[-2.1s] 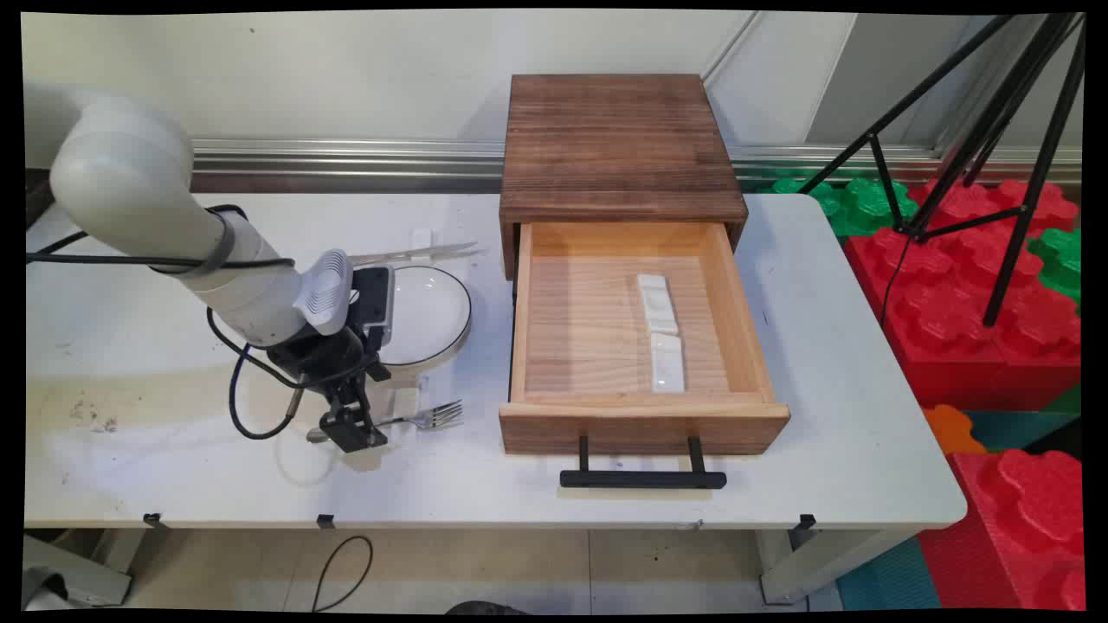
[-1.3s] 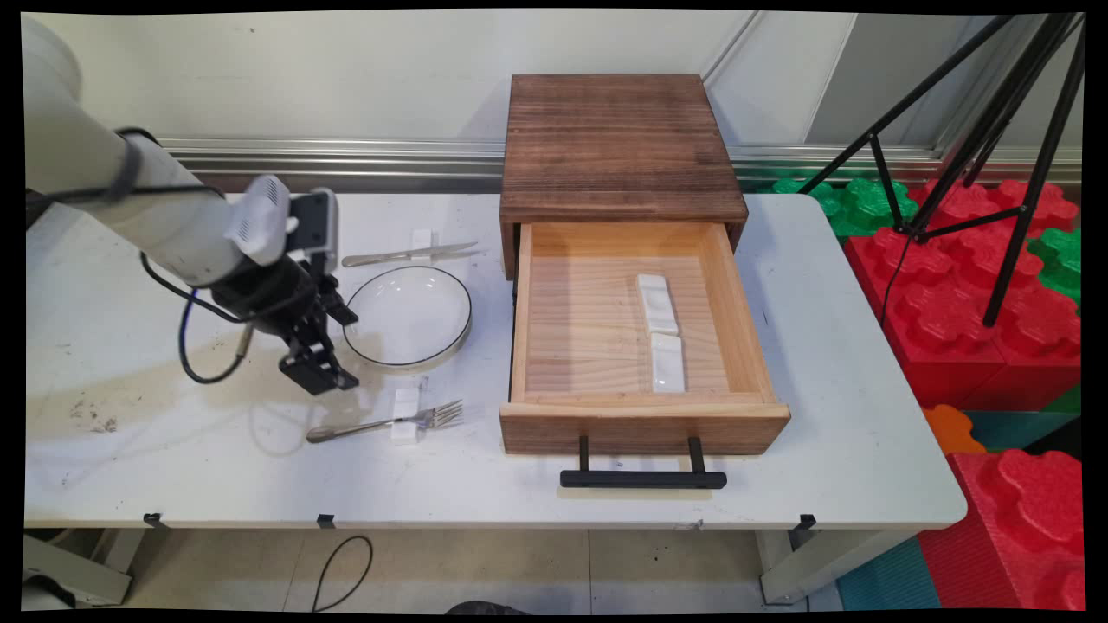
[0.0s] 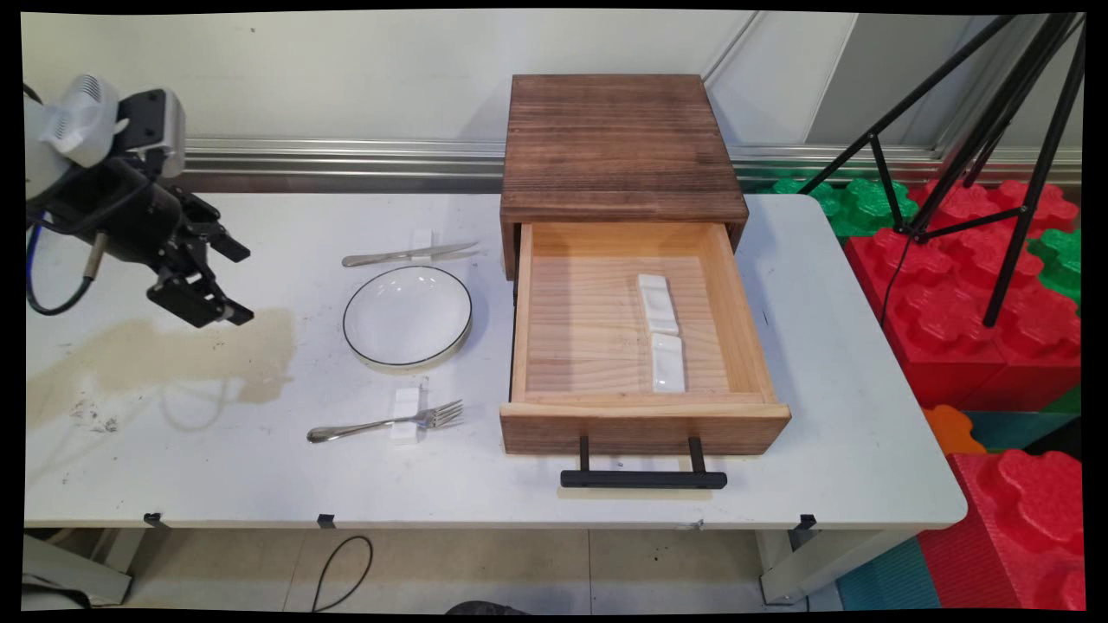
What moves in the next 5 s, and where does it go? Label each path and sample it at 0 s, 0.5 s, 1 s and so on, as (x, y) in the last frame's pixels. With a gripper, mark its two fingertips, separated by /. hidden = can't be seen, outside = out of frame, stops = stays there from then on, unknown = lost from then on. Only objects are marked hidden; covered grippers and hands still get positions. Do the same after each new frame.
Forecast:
black robot gripper: (248, 317)/(244, 254) (245, 295)/(242, 235) (277, 258)/(270, 201) (317, 232)/(307, 179) (344, 237)/(337, 187) (370, 242)/(367, 195) (385, 250)/(385, 204) (392, 259)/(396, 214) (394, 261)/(400, 217) (396, 262)/(402, 224) (400, 258)/(404, 235)

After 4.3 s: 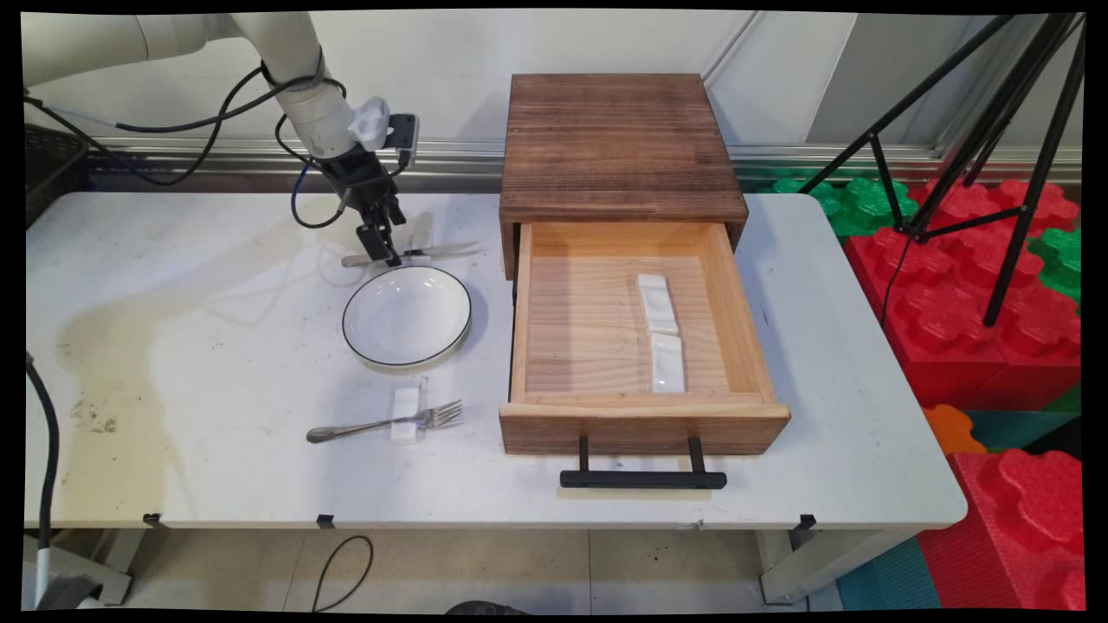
silver table knife: (409, 253) (408, 250) (407, 248) (400, 239) (391, 220) (383, 184) (383, 145) (386, 118) (412, 116) (453, 129) (498, 158)
black robot gripper: (395, 263)/(402, 220) (399, 259)/(403, 231) (403, 255)/(405, 243) (395, 246)/(397, 236) (390, 227)/(390, 216) (383, 193)/(381, 182) (382, 156)/(380, 145) (386, 130)/(382, 119) (410, 130)/(407, 119) (449, 144)/(446, 134) (492, 173)/(490, 162)

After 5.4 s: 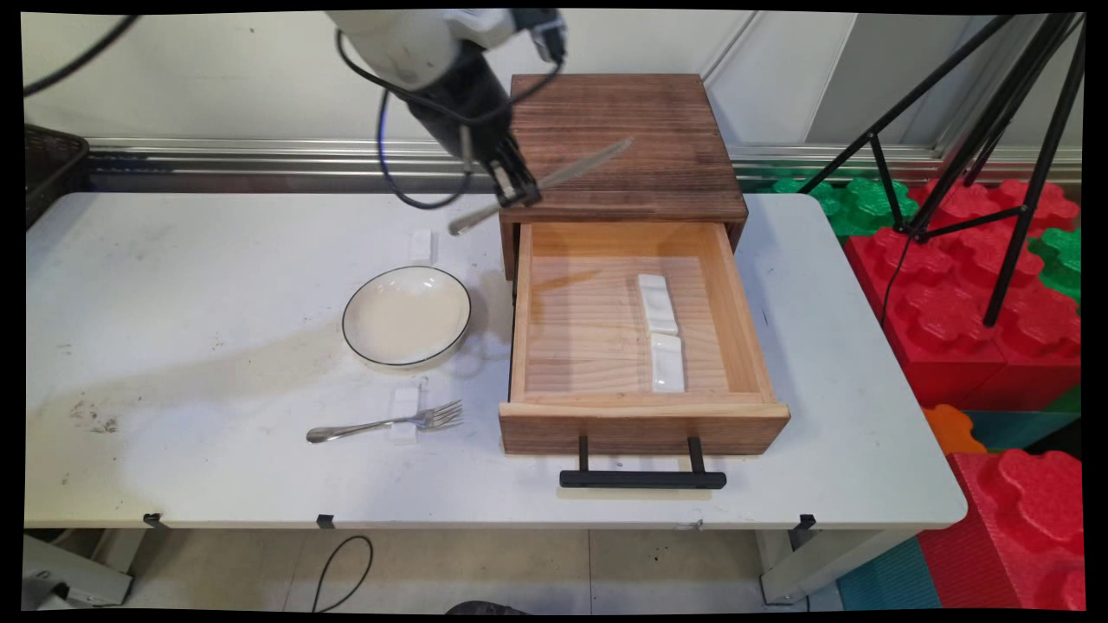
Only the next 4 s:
silver table knife: (542, 183) (597, 210) (637, 241) (644, 264) (637, 280) (634, 289) (636, 295) (631, 305) (626, 314)
black robot gripper: (533, 199)/(532, 189) (584, 225)/(583, 215) (625, 254)/(623, 244) (633, 278)/(631, 268) (625, 292)/(623, 282) (619, 302)/(617, 292) (622, 307)/(620, 297) (626, 315)/(623, 303) (629, 323)/(626, 310)

